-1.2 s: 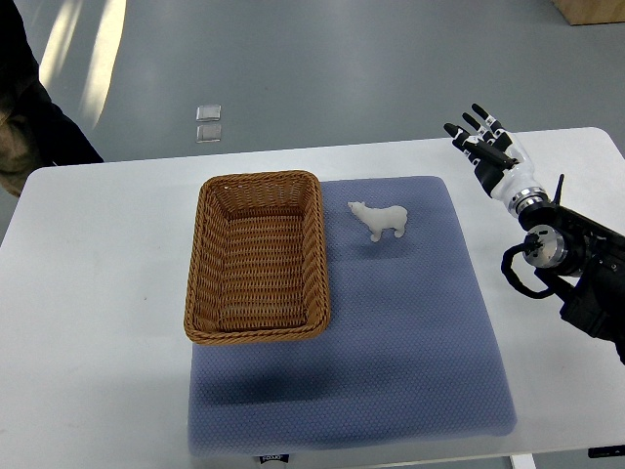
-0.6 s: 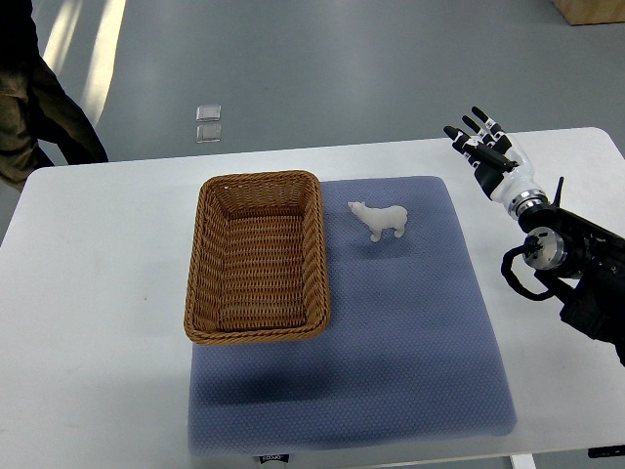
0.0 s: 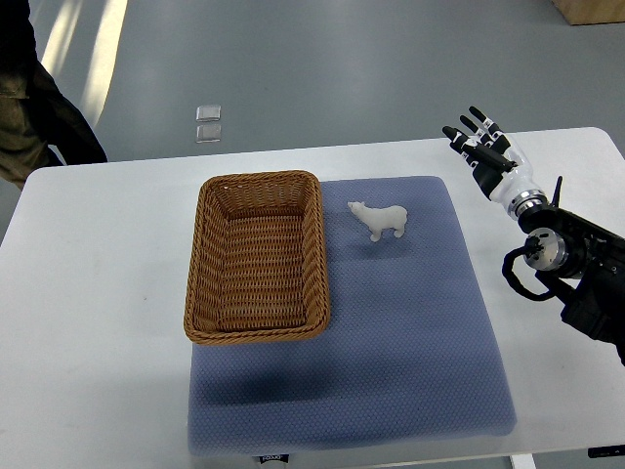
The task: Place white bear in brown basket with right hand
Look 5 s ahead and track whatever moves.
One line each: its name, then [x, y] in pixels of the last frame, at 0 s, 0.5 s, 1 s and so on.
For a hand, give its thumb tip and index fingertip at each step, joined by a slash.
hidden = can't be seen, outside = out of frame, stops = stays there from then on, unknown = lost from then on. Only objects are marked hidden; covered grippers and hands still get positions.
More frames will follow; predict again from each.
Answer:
white toy bear: [379, 220] [379, 220] [379, 220] [379, 220] [379, 220] [379, 220] [379, 220] [377, 216] [374, 185] [325, 177] [249, 194]
white and black robot hand: [453, 146]/[445, 129] [450, 143]/[443, 128] [453, 146]/[444, 134] [436, 149]/[437, 138] [404, 183]/[414, 159] [391, 226]/[390, 181] [391, 240]/[376, 196] [389, 230]/[376, 201] [386, 195]/[376, 170] [340, 187]/[326, 160] [269, 203]/[250, 174]

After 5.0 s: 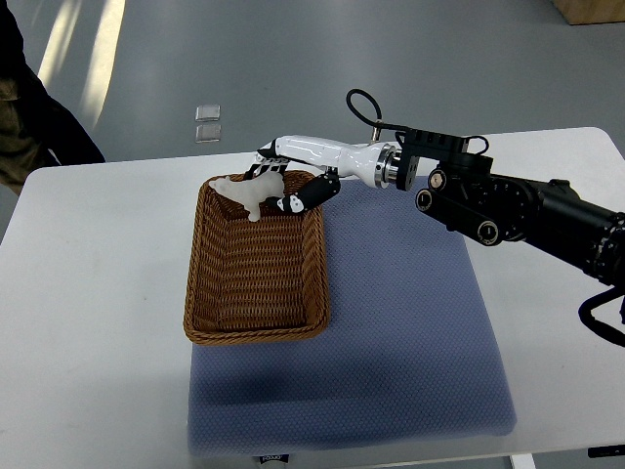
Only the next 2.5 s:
white toy bear: [249, 193] [268, 241] [278, 247] [288, 253] [294, 257] [294, 257]
white and black robot hand: [269, 202]/[250, 174] [274, 225]/[238, 184] [313, 174]/[297, 143] [353, 124]/[356, 103] [394, 99]/[410, 89] [419, 106]/[436, 103]

